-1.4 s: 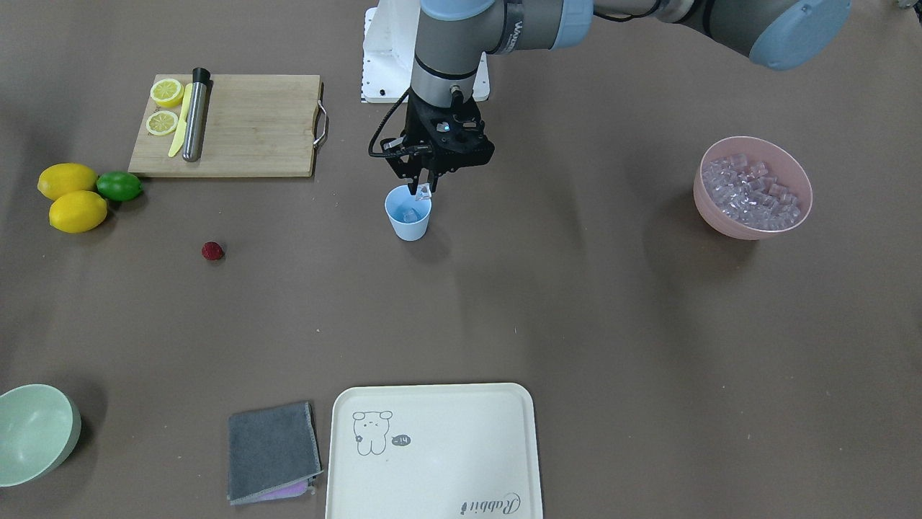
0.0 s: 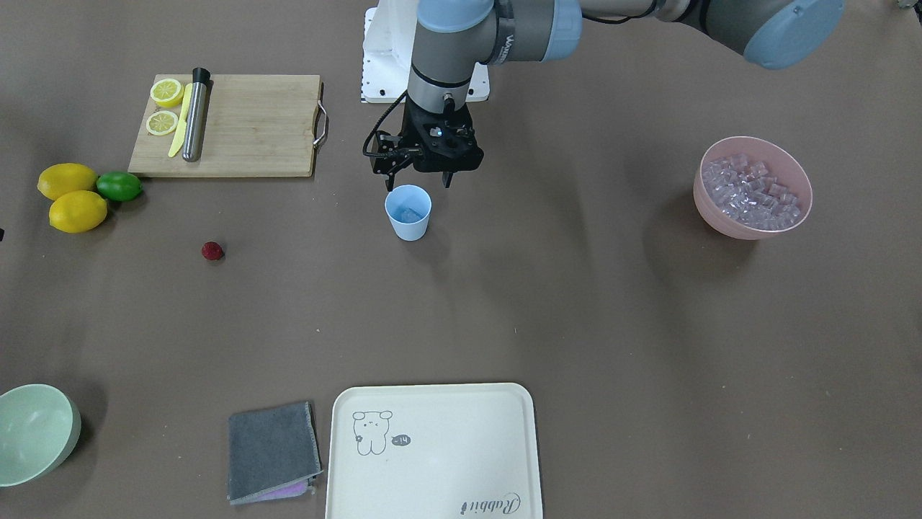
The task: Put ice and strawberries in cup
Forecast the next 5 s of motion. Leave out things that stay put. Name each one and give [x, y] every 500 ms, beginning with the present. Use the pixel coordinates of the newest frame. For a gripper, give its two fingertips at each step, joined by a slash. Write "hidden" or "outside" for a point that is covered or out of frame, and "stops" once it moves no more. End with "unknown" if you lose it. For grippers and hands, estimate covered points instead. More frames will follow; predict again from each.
red strawberry: [212, 251] [212, 251] [212, 251] [212, 251] [212, 251] [212, 251] [212, 251] [265, 234] [336, 211] [404, 189] [407, 199]
robot's left gripper: [444, 186]/[393, 189] [552, 216]/[498, 215] [612, 229]/[555, 227] [611, 227]/[555, 225] [607, 225]/[551, 224] [606, 225]/[551, 225] [606, 225]/[551, 225] [613, 227]/[556, 227] [666, 240]/[607, 239] [692, 242]/[632, 240] [693, 241]/[632, 240]
robot's right gripper: [6, 238]/outside [145, 238]/[93, 250] [251, 240]/[200, 247] [247, 238]/[196, 244] [237, 244]/[187, 250] [234, 250]/[190, 254] [226, 254]/[208, 256] [280, 230]/[261, 232] [370, 197]/[352, 198] [414, 193]/[396, 194] [421, 198]/[404, 200]

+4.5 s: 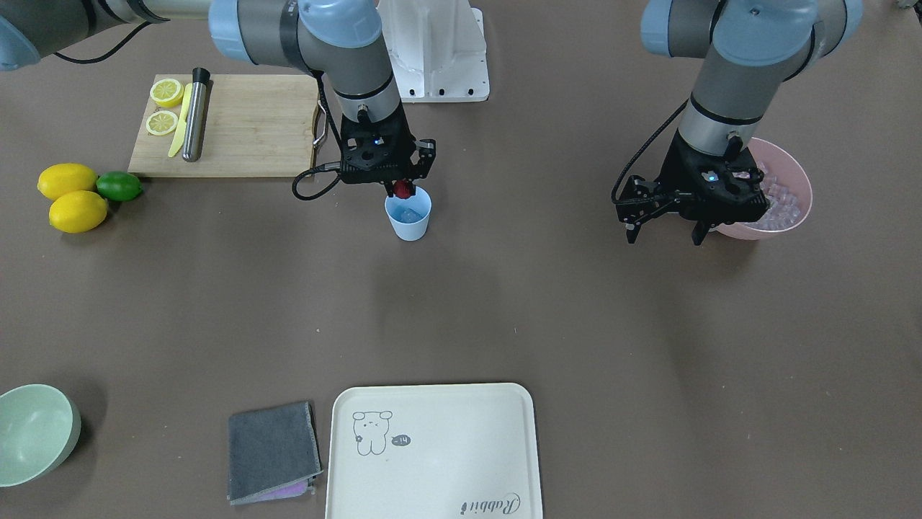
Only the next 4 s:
red strawberry: [403, 189] [407, 199] [410, 209] [412, 216] stops
robot's left gripper: [692, 242]/[632, 240] [693, 241]/[633, 240] [694, 240]/[634, 238] [738, 237]/[676, 233] [883, 229]/[816, 221] outside/[892, 199] outside/[921, 193] outside outside
robot's right gripper: [413, 192]/[395, 194] [421, 198]/[404, 200] [430, 196]/[388, 199] [351, 213]/[295, 220] [152, 236]/[87, 246] outside outside outside outside

